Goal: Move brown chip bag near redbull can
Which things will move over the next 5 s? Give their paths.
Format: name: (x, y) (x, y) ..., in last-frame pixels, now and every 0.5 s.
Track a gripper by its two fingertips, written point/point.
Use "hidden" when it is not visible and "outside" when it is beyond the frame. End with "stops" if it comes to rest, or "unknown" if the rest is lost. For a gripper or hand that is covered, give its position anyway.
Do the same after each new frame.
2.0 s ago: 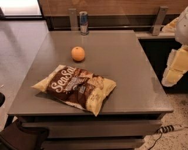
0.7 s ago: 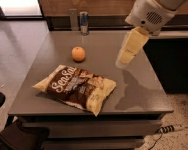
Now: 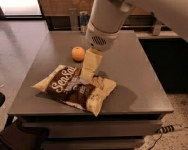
robot gripper with yellow fingers: (85, 83)/(87, 72) (78, 89)/(82, 77) (76, 89)/(80, 77) (73, 94)/(78, 82) (72, 96)/(77, 84) (71, 97)/(76, 86) (72, 95)/(76, 87) stops

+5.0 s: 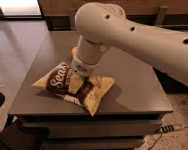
brown chip bag: (76, 86) (76, 86) (76, 83) (77, 73) (80, 57) (90, 31) (98, 8) (105, 2) (105, 0) (113, 1) (122, 3)
robot gripper with yellow fingers: (72, 94)/(76, 87) (72, 94)/(76, 87) (73, 91)/(76, 84) (74, 80)/(77, 74) (78, 65)/(81, 59) (90, 39)/(92, 34) (99, 15)/(101, 11) (105, 9)/(108, 5) (105, 6)/(108, 3) (112, 7)/(115, 3) (121, 8)/(124, 4)

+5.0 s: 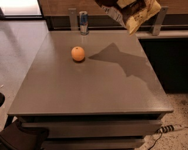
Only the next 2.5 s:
brown chip bag: (122, 3) (122, 6) (121, 9) (116, 13) (115, 14) (115, 14)
robot gripper with yellow fingers: (121, 8)/(124, 4) (120, 10)/(123, 6) (117, 11)/(121, 8) (112, 15)/(116, 12) (111, 16)/(115, 13) (110, 16)/(115, 14)

